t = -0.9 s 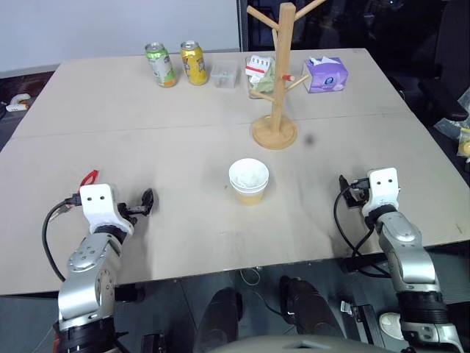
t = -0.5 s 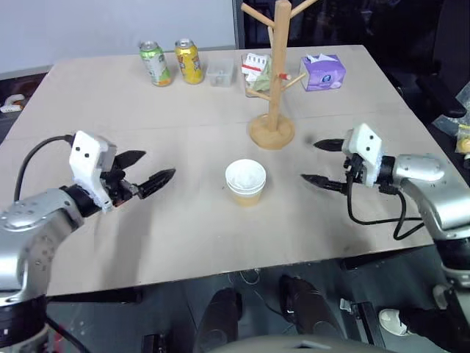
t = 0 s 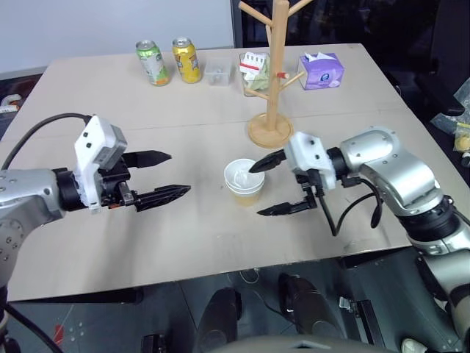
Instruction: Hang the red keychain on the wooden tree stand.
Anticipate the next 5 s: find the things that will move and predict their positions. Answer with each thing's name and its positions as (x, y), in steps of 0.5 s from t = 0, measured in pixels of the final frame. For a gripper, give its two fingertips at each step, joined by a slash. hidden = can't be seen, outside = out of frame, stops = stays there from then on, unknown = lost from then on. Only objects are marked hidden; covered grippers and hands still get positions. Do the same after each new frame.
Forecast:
stack of paper cups: (246, 182) (242, 182) (281, 162) (321, 142) (346, 124) (352, 116) (352, 115) (360, 116) (364, 117) stops
left gripper: (191, 187)/(172, 157) (204, 183)/(184, 151) (224, 178)/(205, 142) (243, 173)/(226, 134) (263, 165)/(246, 126) (266, 157)/(249, 119) (230, 146)/(207, 118) (107, 181)/(70, 174) (92, 188)/(58, 186) (99, 191)/(75, 190) (95, 193)/(85, 192)
right gripper: (256, 213)/(248, 171) (253, 215)/(239, 179) (285, 187)/(280, 157) (318, 158)/(321, 135) (335, 139)/(346, 119) (340, 126)/(356, 106) (320, 106)/(336, 77) (242, 173)/(249, 135) (211, 182)/(219, 142) (210, 171)/(220, 133) (207, 161)/(218, 123)

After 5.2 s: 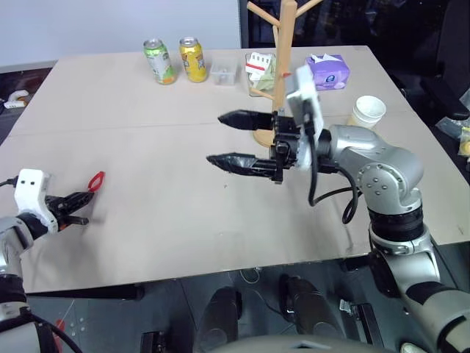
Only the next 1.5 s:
red keychain: (93, 187) (163, 141) (243, 95) (292, 74)
left gripper: (94, 193)/(89, 193) (163, 148)/(158, 146) (239, 104)/(235, 100) (286, 83)/(283, 79)
right gripper: (206, 157)/(217, 118) (230, 136)/(249, 102) (264, 124)/(293, 99) (291, 115)/(325, 96)

